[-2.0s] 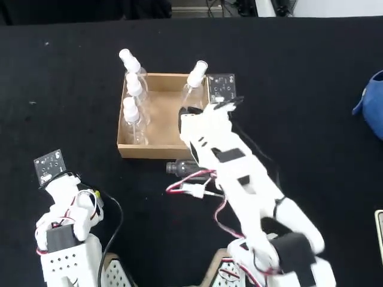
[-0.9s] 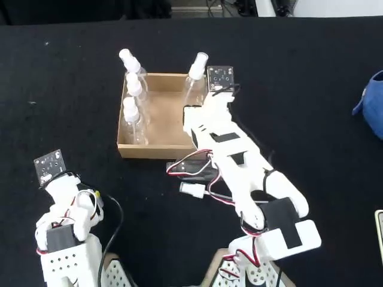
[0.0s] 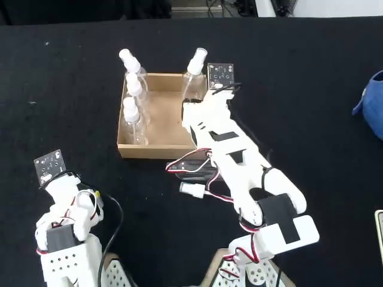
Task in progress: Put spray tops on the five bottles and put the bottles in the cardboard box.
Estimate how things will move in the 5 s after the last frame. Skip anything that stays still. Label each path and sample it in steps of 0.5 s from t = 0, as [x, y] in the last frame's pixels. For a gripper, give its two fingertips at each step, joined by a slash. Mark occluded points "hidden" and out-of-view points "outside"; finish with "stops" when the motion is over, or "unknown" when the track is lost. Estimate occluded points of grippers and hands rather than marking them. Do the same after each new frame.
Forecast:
clear plastic bottle: [200, 170] [200, 170] [200, 170] [200, 170] [200, 170] [200, 170] [200, 170] [200, 174] [223, 182] [288, 170] [316, 171]
right gripper: [183, 100]/[209, 97] [193, 93]/[220, 93] [211, 149]/[233, 135] [206, 183]/[215, 160] [206, 187]/[214, 160] [206, 186]/[212, 161] [205, 184]/[211, 161] [205, 187]/[211, 166] [228, 195]/[235, 174] [287, 183]/[302, 166] [307, 177]/[327, 163]

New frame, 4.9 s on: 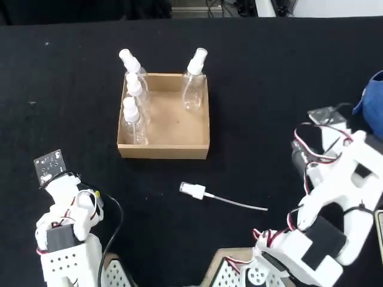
white spray top with tube: [206, 194] [206, 194] [206, 194] [206, 194] [205, 195] [190, 206] [186, 208] stops
right gripper: [308, 178]/[327, 166] [303, 171]/[327, 154] [253, 194]/[269, 171] [208, 211]/[221, 187] [195, 208]/[206, 189] [180, 215]/[188, 200] [177, 210]/[184, 198] [258, 186]/[270, 175] [304, 170]/[322, 160] [305, 170]/[328, 158] [301, 169]/[324, 158]

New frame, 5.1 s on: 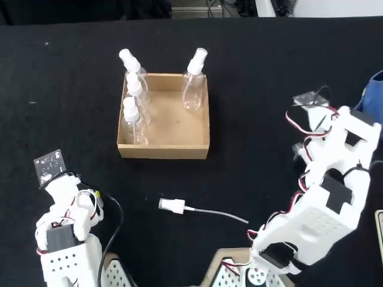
clear plastic bottle: [316, 173] [330, 134] [278, 124] [241, 135] [254, 139] [255, 139] [274, 135] stops
white spray top with tube: [186, 208] [186, 208] [186, 208] [186, 208] [186, 208] [186, 208] [186, 208] [186, 208] [186, 208] [184, 208] [172, 206]
left gripper: [92, 193]/[98, 193] [92, 193]/[98, 193] [92, 193]/[98, 193] [92, 193]/[98, 193] [49, 161]/[68, 156] [89, 166]/[128, 175] [145, 199]/[176, 216] [160, 195]/[190, 212] [164, 197]/[190, 213] [167, 200]/[187, 213] [161, 199]/[172, 207]
right gripper: [300, 169]/[323, 157] [317, 127]/[343, 123] [257, 112]/[297, 111] [222, 125]/[257, 122] [236, 128]/[270, 127] [237, 126]/[271, 126] [257, 120]/[291, 124] stops

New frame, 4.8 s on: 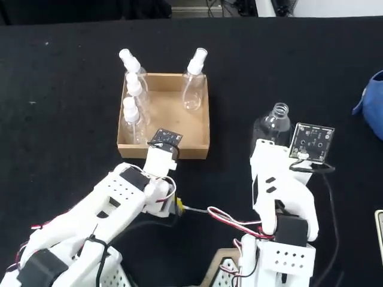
white spray top with tube: [181, 207] [159, 206] [151, 204] [149, 201] [143, 205] [134, 209] [125, 210] [126, 210] [122, 203] [118, 200] [117, 202]
left gripper: [171, 202]/[181, 212] [148, 196]/[158, 200] [136, 191]/[150, 191] [128, 186]/[148, 184] [127, 190]/[146, 183] [123, 192]/[141, 186] [117, 191]/[143, 190] [117, 191]/[143, 190] [116, 187]/[133, 185] [113, 185]/[127, 184] [110, 188]/[125, 187]

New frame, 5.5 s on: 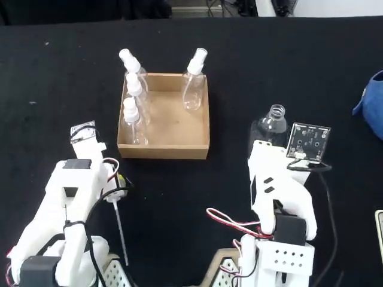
clear plastic bottle: [271, 136] [262, 136] [239, 139] [226, 140] [222, 140] [218, 140] stops
white spray top with tube: [115, 204] [100, 169] [83, 123] [136, 65] [184, 48] [203, 53] [204, 51] [206, 56] [207, 58] [205, 54] [209, 74]
left gripper: [108, 192]/[123, 190] [97, 154]/[110, 152] [75, 98]/[90, 96] [127, 46]/[154, 49] [175, 33]/[204, 40] [196, 38]/[223, 46] [194, 37]/[223, 43] [197, 41]/[224, 48] [200, 43]/[225, 52] [196, 36]/[226, 46] [193, 52]/[235, 70]
right gripper: [254, 122]/[288, 125] [245, 123]/[279, 124] [221, 128]/[255, 124] [207, 130]/[239, 124] [202, 129]/[234, 122] [197, 130]/[229, 123] stops

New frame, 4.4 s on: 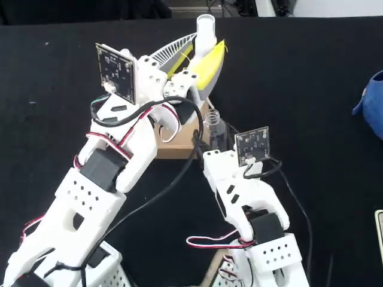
clear plastic bottle: [217, 141] [217, 141] [217, 141] [219, 138] [217, 123] [204, 119] [195, 116] [190, 112] [190, 110] [190, 111] [189, 114]
white spray top with tube: [205, 50] [208, 70] [212, 91] [219, 105] [227, 95] [216, 98] [202, 94] [193, 85] [192, 84] [192, 86] [190, 90]
left gripper: [197, 33]/[224, 41] [194, 48]/[233, 65] [191, 64]/[241, 90] [169, 74]/[222, 99] [104, 84]/[133, 86] [69, 111]/[88, 107] [56, 125]/[74, 118] [55, 128]/[73, 121] [58, 130]/[75, 124] stops
right gripper: [196, 130]/[227, 123] [196, 130]/[227, 123] [196, 130]/[227, 123] [199, 128]/[231, 121] [199, 114]/[235, 109] [187, 110]/[224, 105] [177, 107]/[212, 98] [172, 103]/[203, 93] [173, 101]/[202, 92] [174, 102]/[201, 94] [172, 106]/[198, 98]

